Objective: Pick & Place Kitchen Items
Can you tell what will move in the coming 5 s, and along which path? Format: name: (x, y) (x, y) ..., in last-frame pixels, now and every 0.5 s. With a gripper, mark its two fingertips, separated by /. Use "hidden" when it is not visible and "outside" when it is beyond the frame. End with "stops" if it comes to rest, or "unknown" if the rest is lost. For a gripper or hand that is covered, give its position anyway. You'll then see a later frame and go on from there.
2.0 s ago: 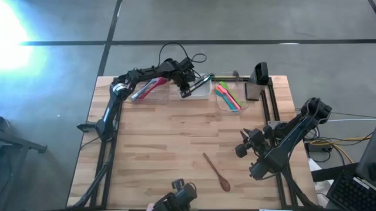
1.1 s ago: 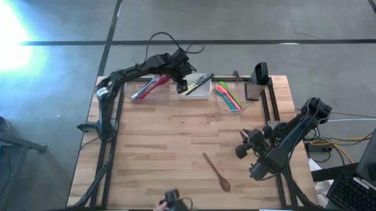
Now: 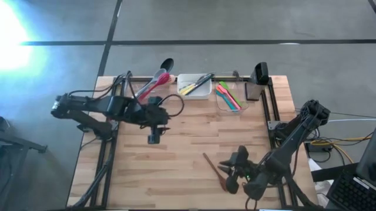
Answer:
brown wooden spoon: (218, 174) (218, 174) (218, 174) (218, 173) (218, 173) (220, 170) (221, 168) (221, 166) (220, 162) (219, 158) (217, 154)
robot's left gripper: (171, 117)/(170, 126) (164, 122)/(164, 130) (164, 122)/(164, 130) (164, 122)/(164, 130) (164, 122)/(164, 130) (164, 122)/(164, 131) (166, 136)/(166, 144) (178, 144)/(176, 149) (190, 146)/(189, 149) (197, 150)/(196, 154) (197, 152)/(196, 155)
robot's right gripper: (219, 166)/(220, 163) (217, 177)/(218, 174) (216, 179)/(220, 174) (219, 179)/(223, 173) (222, 174)/(222, 173) (223, 171)/(224, 171) (223, 171)/(224, 170) (222, 169)/(223, 168) (223, 162)/(223, 161) (219, 161)/(219, 160) (216, 153)/(217, 152)

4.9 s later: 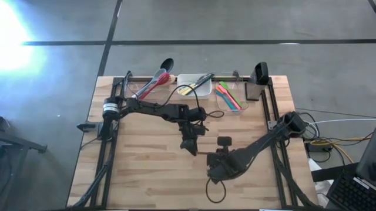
brown wooden spoon: (218, 155) (212, 149) (211, 149) (209, 147) (203, 130) (187, 100) (168, 78) (158, 79) (154, 83) stops
robot's left gripper: (197, 152)/(196, 155) (197, 152)/(196, 155) (197, 152)/(196, 152) (196, 151)/(196, 152) (193, 133)/(193, 134) (179, 105)/(179, 105) (159, 81)/(160, 81) (154, 85)/(154, 85) (146, 86)/(146, 87) stops
robot's right gripper: (218, 155)/(218, 154) (211, 149)/(211, 148) (208, 150)/(208, 149) (203, 157)/(203, 152) (225, 157)/(226, 153) (235, 158)/(236, 156) stops

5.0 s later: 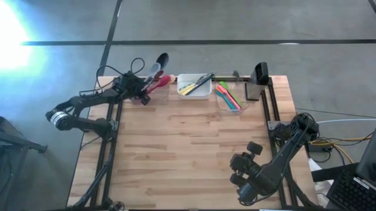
robot's left gripper: (144, 86)/(147, 89) (142, 79)/(146, 82) (155, 96)/(156, 101) (155, 122)/(155, 127) (154, 122)/(155, 126) (154, 122)/(154, 126) (151, 125)/(151, 129) (147, 121)/(148, 125) stops
robot's right gripper: (236, 156)/(237, 154) (236, 155)/(237, 154) (225, 149)/(225, 149) (219, 156)/(218, 155) (226, 149)/(226, 148) (230, 150)/(230, 149) (236, 148)/(235, 147) (234, 132)/(234, 132) (239, 123)/(238, 123) stops

